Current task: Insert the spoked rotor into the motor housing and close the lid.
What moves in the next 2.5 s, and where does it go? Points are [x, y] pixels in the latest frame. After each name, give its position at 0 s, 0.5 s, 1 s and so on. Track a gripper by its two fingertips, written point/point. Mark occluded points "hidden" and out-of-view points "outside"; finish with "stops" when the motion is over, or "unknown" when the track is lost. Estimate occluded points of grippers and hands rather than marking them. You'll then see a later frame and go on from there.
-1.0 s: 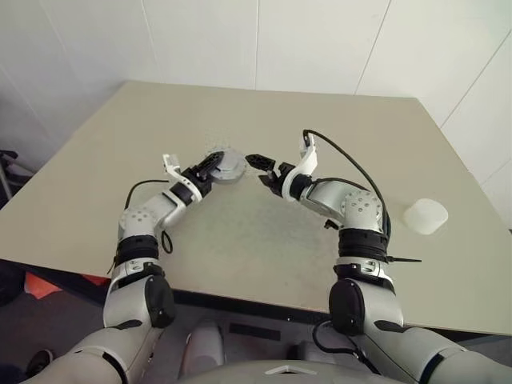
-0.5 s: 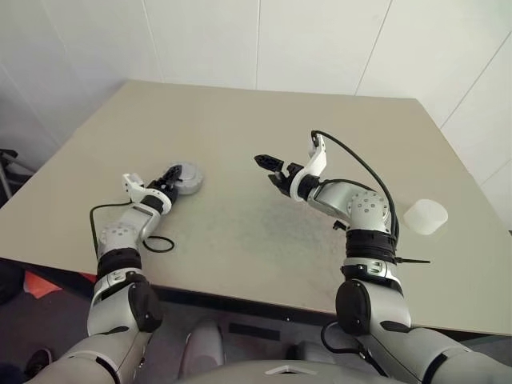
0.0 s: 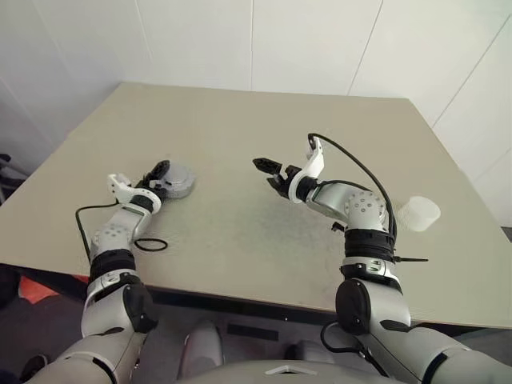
left gripper: [168, 161]/[167, 184] [98, 139]/[98, 155] [212, 147]/[189, 135] [242, 199]/[225, 182] stops
right gripper: [253, 161]/[266, 178] [258, 162]/[266, 171] [297, 183]/[315, 166] [290, 207]/[307, 186] [298, 199]/[316, 179] [298, 199]/[317, 180]

